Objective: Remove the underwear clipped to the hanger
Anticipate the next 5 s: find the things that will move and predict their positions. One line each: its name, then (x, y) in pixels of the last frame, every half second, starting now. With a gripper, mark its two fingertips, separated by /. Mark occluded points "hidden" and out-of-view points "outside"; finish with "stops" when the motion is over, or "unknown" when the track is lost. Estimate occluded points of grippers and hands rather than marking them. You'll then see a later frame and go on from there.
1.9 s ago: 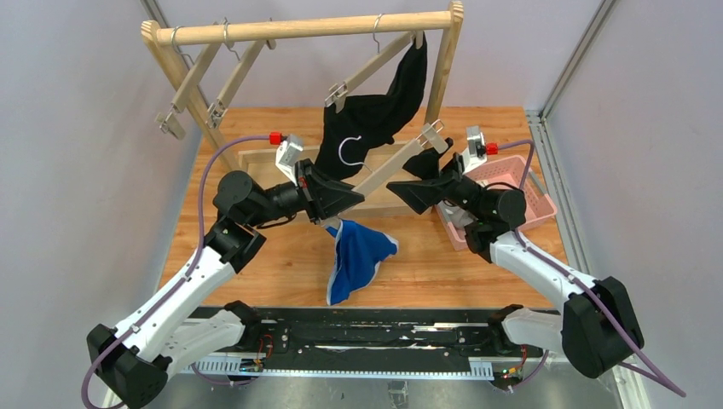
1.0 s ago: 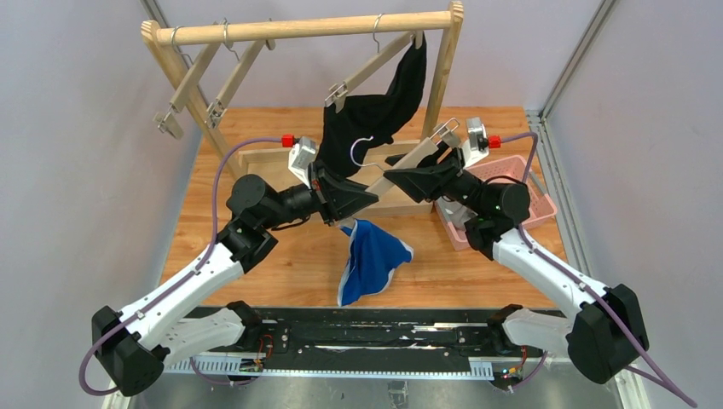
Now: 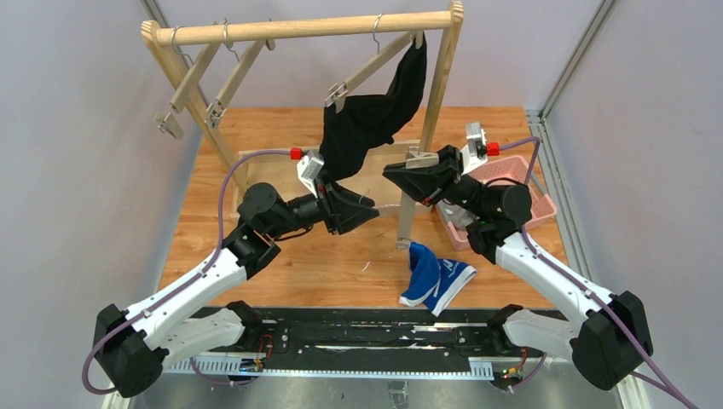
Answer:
blue underwear: (435, 278) (425, 276) (400, 267) (396, 267) (396, 268) (399, 269) (400, 270) (404, 271) (394, 290) stops
robot's left gripper: (374, 203)/(378, 211) (359, 233)/(363, 243) (371, 222)/(373, 239) (373, 213)/(373, 232) (379, 217)/(379, 232) (384, 225)/(383, 231) (387, 225)/(385, 241) (391, 237)/(391, 238) (378, 232)/(379, 236) (375, 226)/(378, 250) (375, 213)/(379, 237)
robot's right gripper: (384, 170)/(385, 166) (392, 162)/(393, 158) (394, 148)/(394, 144) (395, 152)/(394, 148) (394, 154)/(393, 149) (394, 152)/(393, 148) (393, 153)/(393, 149) (396, 152)/(395, 148) (403, 152)/(402, 147) (400, 157)/(399, 152) (397, 161)/(396, 156)

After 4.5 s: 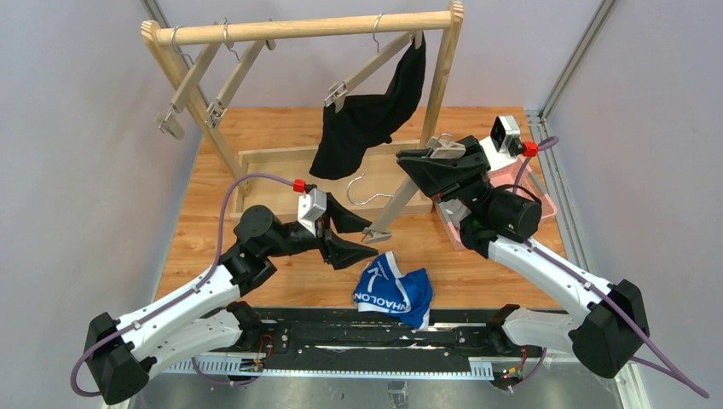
blue underwear: (394, 291) (394, 291) (394, 291) (394, 291) (394, 291) (394, 291) (394, 291) (391, 298) (401, 261) (454, 195) (480, 179)
wooden clip hanger: (407, 190) (405, 191) (404, 191) (395, 177) (357, 166) (311, 190) (263, 203) (264, 174) (280, 124) (288, 85) (293, 68)
robot's left gripper: (375, 226)/(378, 250) (375, 213)/(378, 237) (386, 210)/(387, 222) (384, 214)/(384, 215) (356, 194)/(356, 195) (292, 226)/(293, 227) (251, 241)/(251, 241) (248, 207)/(248, 207) (268, 153)/(269, 153) (278, 115)/(279, 115) (281, 101)/(282, 101)
robot's right gripper: (400, 157)/(399, 152) (397, 160)/(396, 156) (395, 161)/(394, 156) (396, 167)/(391, 146) (379, 186)/(380, 158) (393, 231)/(413, 210) (396, 295)/(414, 272) (401, 304)/(405, 299) (406, 281)/(408, 279) (478, 199)/(480, 199) (502, 180)/(504, 181)

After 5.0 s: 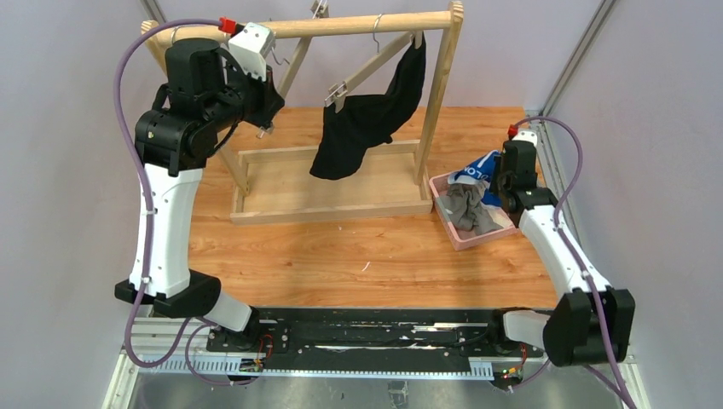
blue underwear: (481, 179) (482, 189) (480, 195) stops
black underwear: (371, 115) (371, 115) (371, 115) (371, 115) (371, 115) (371, 115) (369, 111) (372, 108) (372, 101) stops
wooden clip hanger: (294, 67) (290, 53) (289, 62) (285, 66) (281, 70) stops
wooden clip hanger: (374, 64) (374, 64) (374, 64) (374, 64) (374, 64) (374, 64) (373, 62) (375, 58) (373, 51) stops
robot's left gripper: (281, 100)/(282, 101) (283, 82)/(283, 82) (276, 81)/(286, 83) (248, 87)/(261, 90) (279, 70)/(290, 75) (350, 68)/(360, 74) (349, 63)/(356, 68) (348, 64)/(359, 70) (352, 67)/(355, 68) stops
robot's right gripper: (502, 181)/(504, 181) (501, 195)/(503, 195) (486, 200)/(509, 205) (495, 180)/(522, 186) (504, 178)/(533, 185) (497, 187)/(526, 190) (491, 190)/(520, 192) stops

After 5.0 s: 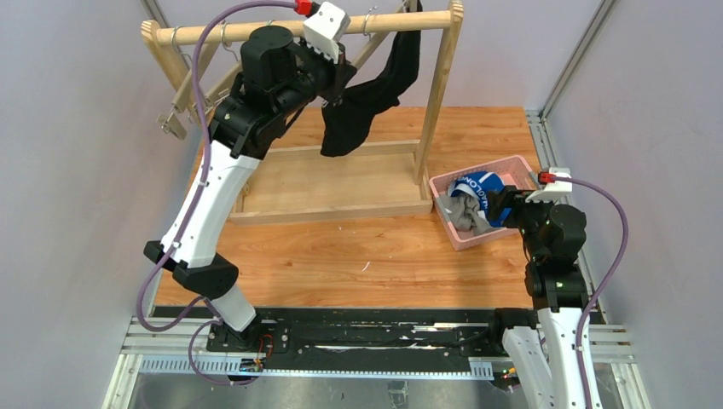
black underwear: (369, 99) (364, 111) (348, 147) (352, 205) (362, 238) (372, 250) (372, 249) (372, 245) (311, 260) (315, 262) (340, 257)
wooden clip hanger: (369, 50) (354, 61) (335, 111) (346, 171) (359, 207) (368, 217) (368, 216) (367, 213) (366, 209) (367, 198) (374, 183)
robot's left gripper: (353, 67)/(354, 67) (336, 81)/(337, 82) (315, 131)/(316, 131) (315, 206)/(316, 206) (330, 220)/(330, 221) (330, 230)/(330, 230) (331, 229)/(331, 229) (333, 222)/(333, 223) (333, 220)/(333, 220) (331, 212)/(332, 212) (346, 204)/(346, 205)
robot's right gripper: (489, 191)/(518, 192) (489, 191)/(518, 192) (483, 190)/(511, 190) (447, 167)/(468, 151) (434, 208)/(432, 167) (427, 215)/(421, 176) (424, 209)/(420, 177) (415, 204)/(413, 190) (415, 208)/(413, 177) (421, 200)/(433, 171) (419, 185)/(432, 161)

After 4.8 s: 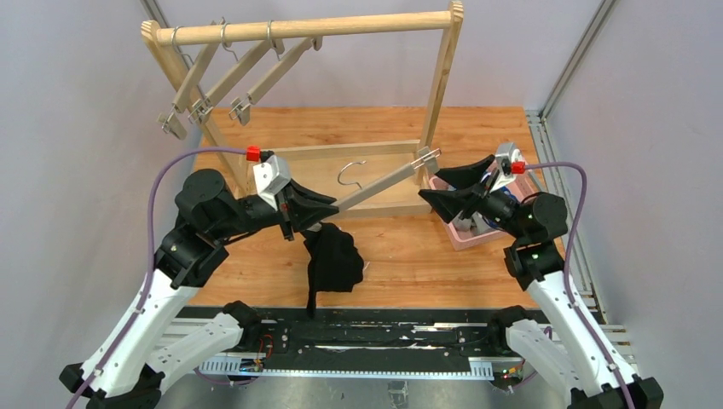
black underwear: (332, 260) (357, 251) (366, 248) (364, 249) (364, 246) (363, 243) (365, 244) (366, 246) (367, 259) (367, 270) (367, 270)
wooden clip hanger: (369, 189) (384, 173) (391, 165) (389, 163) (387, 162) (386, 162) (392, 162) stops
robot's left gripper: (339, 206)/(339, 207) (355, 192)/(355, 192) (360, 186)/(360, 186) (359, 187)/(359, 188) (359, 183)/(359, 183) (351, 182)/(355, 195) (337, 187)/(347, 205) (345, 188)/(354, 206) (354, 202)/(355, 204) (350, 184)/(356, 202) (362, 185)/(365, 194)
robot's right gripper: (420, 189)/(434, 170) (422, 175)/(427, 149) (412, 172)/(412, 143) (398, 150)/(399, 130) (393, 144)/(393, 141) (388, 147)/(388, 144) (394, 150)/(394, 146) stops

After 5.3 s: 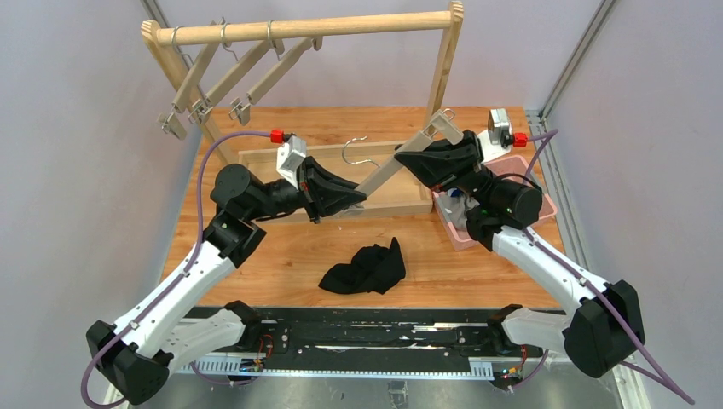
black underwear: (367, 270) (367, 270) (364, 272) (359, 275) (362, 270) (385, 259) (480, 166) (486, 169) (483, 180) (481, 185) (481, 188)
wooden clip hanger: (396, 163) (362, 160) (339, 153) (334, 143) (330, 125) (329, 104) (327, 79) (322, 63) (321, 55) (317, 61) (311, 71)
robot's left gripper: (366, 193)/(366, 194) (343, 189)/(344, 190) (313, 196)/(313, 196) (319, 169)/(320, 169) (319, 153)/(320, 153) (316, 128)/(317, 129) (309, 108)/(310, 108) (306, 93)/(307, 94) (307, 82)/(308, 82) (304, 85)/(313, 87) (257, 82)/(298, 92)
robot's right gripper: (396, 152)/(396, 148) (387, 181)/(391, 159) (374, 263)/(389, 243) (366, 297)/(379, 276) (361, 283)/(362, 282) (399, 245)/(401, 244) (502, 166)/(504, 165) (517, 162)/(519, 162) (501, 175)/(503, 175) (487, 193)/(498, 194) (483, 188)/(510, 193)

